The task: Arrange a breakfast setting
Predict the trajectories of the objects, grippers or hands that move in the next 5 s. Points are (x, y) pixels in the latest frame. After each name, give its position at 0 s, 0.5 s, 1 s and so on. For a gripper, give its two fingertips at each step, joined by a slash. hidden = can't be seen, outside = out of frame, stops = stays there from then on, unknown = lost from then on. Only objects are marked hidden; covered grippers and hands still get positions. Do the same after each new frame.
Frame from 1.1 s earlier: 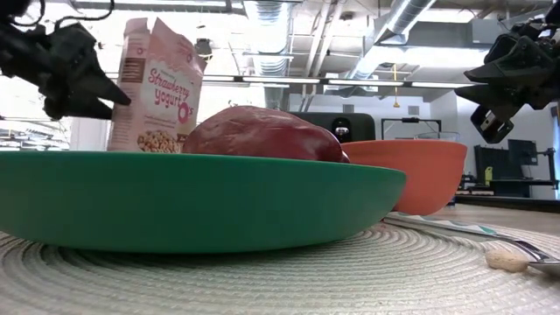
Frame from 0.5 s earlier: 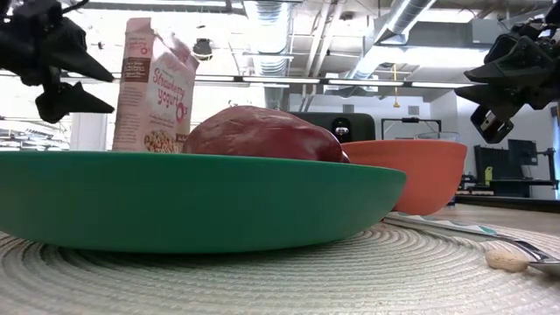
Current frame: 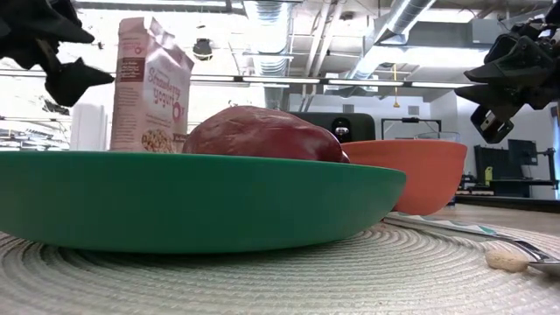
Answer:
robot's left gripper: (113, 80)/(96, 44) (133, 73)/(111, 48) (136, 64)/(109, 46) (127, 70)/(91, 45) (129, 71)/(95, 49) (133, 74)/(105, 54) stops

